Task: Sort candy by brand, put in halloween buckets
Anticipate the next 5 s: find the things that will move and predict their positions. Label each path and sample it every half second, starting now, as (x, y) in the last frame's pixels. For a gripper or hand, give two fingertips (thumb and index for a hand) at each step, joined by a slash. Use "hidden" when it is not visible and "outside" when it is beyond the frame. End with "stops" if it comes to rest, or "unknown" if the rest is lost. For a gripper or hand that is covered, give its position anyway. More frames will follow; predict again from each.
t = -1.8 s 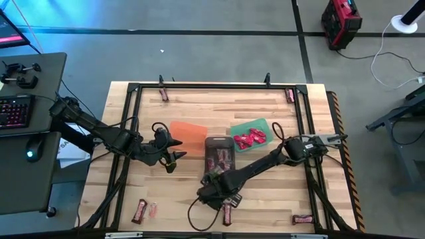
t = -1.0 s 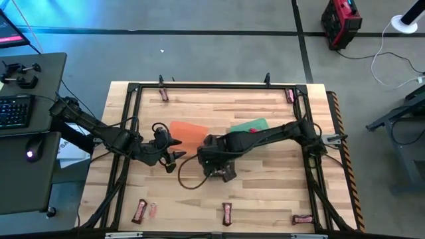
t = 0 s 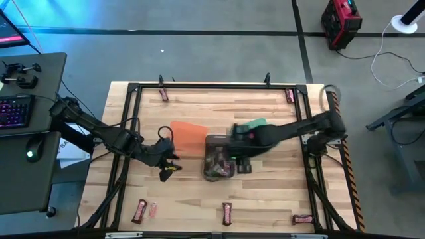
small pink wrapped candy: (153, 210) hidden hidden hidden hidden hidden (225, 159) stops
robot's left gripper: (180, 159)/(182, 168) (154, 202)/(158, 208) (152, 204)/(156, 212) (152, 205)/(155, 210) (173, 187)/(174, 188) (216, 156)/(216, 157) (212, 152)/(214, 161) (190, 146)/(194, 156) (189, 145)/(193, 155) (189, 145)/(193, 155) (186, 148)/(187, 159)
robot's right gripper: (236, 157)/(236, 146) (247, 168)/(251, 159) (243, 168)/(248, 159) (243, 167)/(248, 159) (240, 166)/(245, 158) (228, 162)/(231, 154) (234, 157)/(238, 148) (283, 208)/(288, 199) (294, 220)/(299, 211) (293, 223)/(298, 214) (294, 216)/(295, 216)

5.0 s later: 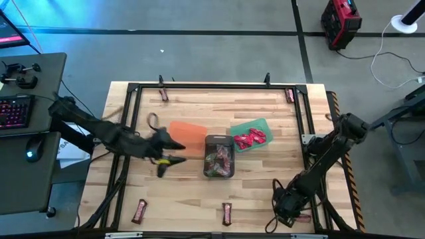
brown chocolate bar: (301, 218) (234, 170) (192, 141) (190, 141) stops
brown chocolate bar: (139, 211) (139, 211) (139, 211) (139, 211) (139, 211) (139, 211) (139, 211) (140, 212) (156, 198) (173, 156) (180, 135)
robot's left gripper: (186, 148)/(187, 159) (170, 120)/(172, 129) (175, 123)/(178, 133) (174, 122)/(176, 131) (181, 145)/(182, 156) (144, 188)/(149, 197) (136, 199)/(144, 207) (141, 199)/(148, 205) (150, 198)/(150, 198) (187, 139)/(187, 139) (185, 122)/(188, 125)
robot's right gripper: (294, 216)/(295, 216) (220, 172)/(220, 172) (188, 133)/(188, 133) (188, 135)/(193, 126) (237, 152)/(241, 142) (248, 168)/(253, 162) (247, 167)/(252, 161) (247, 167)/(252, 161) (247, 167)/(252, 161) (242, 160)/(247, 154) (238, 152)/(243, 147)

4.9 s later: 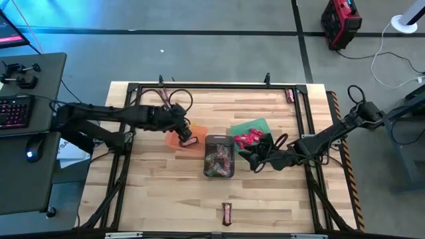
brown chocolate bar: (164, 95) hidden (164, 95) (164, 95) (169, 104) (178, 118) (186, 133) (184, 143) stops
robot's left gripper: (186, 122)/(187, 123) (170, 108)/(177, 114) (161, 97)/(169, 96) (162, 98)/(170, 96) (163, 99)/(168, 98) (177, 98)/(179, 98) (182, 138)/(184, 141) (182, 124)/(187, 130) (184, 108)/(190, 113) stops
robot's right gripper: (239, 152)/(244, 148) (237, 144)/(242, 141) (231, 121)/(235, 120) (234, 111)/(238, 109) (235, 107)/(239, 106) (235, 107)/(239, 106) (234, 110)/(238, 109) (244, 99)/(249, 98) (271, 87)/(279, 86) (281, 91)/(288, 90) (281, 97)/(289, 95)

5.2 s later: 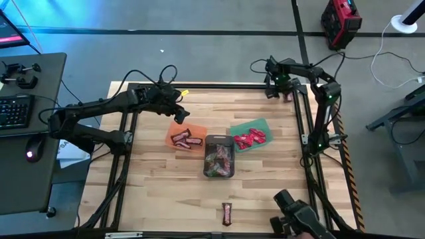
brown chocolate bar: (288, 95) (276, 98) (276, 98) (275, 99) (266, 99) (264, 100) (263, 100) (248, 101) (208, 100) (200, 100) (200, 100)
robot's left gripper: (183, 109)/(189, 113) (183, 108)/(189, 113) (183, 109)/(189, 113) (183, 108)/(189, 113) (183, 108)/(189, 113) (183, 108)/(189, 113) (183, 108)/(189, 113) (185, 104)/(191, 108) (174, 66)/(179, 72) (171, 74)/(178, 79) (191, 96)/(196, 103)
robot's right gripper: (277, 99)/(284, 97) (254, 97)/(260, 95) (274, 93)/(281, 91) (271, 99)/(277, 98) (262, 90)/(262, 90) (263, 90)/(267, 88) (257, 103)/(264, 100) (250, 100)/(252, 100) (201, 105)/(201, 105) (198, 107)/(203, 105) (231, 78)/(238, 75)

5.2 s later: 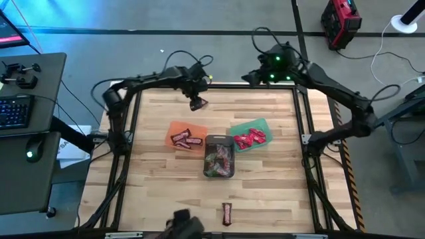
brown chocolate bar: (200, 100) (199, 100) (197, 101) (193, 105) (187, 141) stops
hand on the left: (174, 235)/(173, 223) (169, 227)/(177, 210) (169, 232)/(175, 216) outside outside outside outside outside outside outside outside
robot's left gripper: (197, 95)/(199, 103) (196, 97)/(195, 105) (194, 101)/(194, 104) (191, 105)/(191, 106) (182, 139)/(183, 143) (179, 133)/(182, 141) (176, 142)/(179, 149) (177, 144)/(180, 151) (177, 144)/(179, 151) (177, 144)/(179, 152) (180, 152)/(180, 160)
robot's right gripper: (241, 78)/(248, 74) (243, 90)/(250, 86) (243, 90)/(251, 85) (248, 86)/(255, 79) (248, 96)/(254, 89) (243, 136)/(250, 130) (231, 204)/(240, 201) (221, 212)/(231, 209) (225, 211)/(234, 209) (237, 193)/(239, 192) (207, 152)/(207, 151)

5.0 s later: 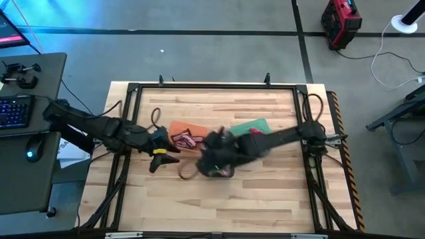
robot's left gripper: (180, 152)/(180, 160) (166, 131)/(165, 140) (164, 125)/(162, 134) (171, 117)/(171, 126) (166, 116)/(166, 122) (166, 123)/(166, 124) (167, 127)/(167, 127) stops
robot's right gripper: (207, 152)/(207, 151) (186, 129)/(186, 128) (184, 132)/(189, 126) (209, 132)/(215, 122) (244, 126)/(250, 118) (259, 133)/(259, 132) (266, 142)/(266, 142) stops

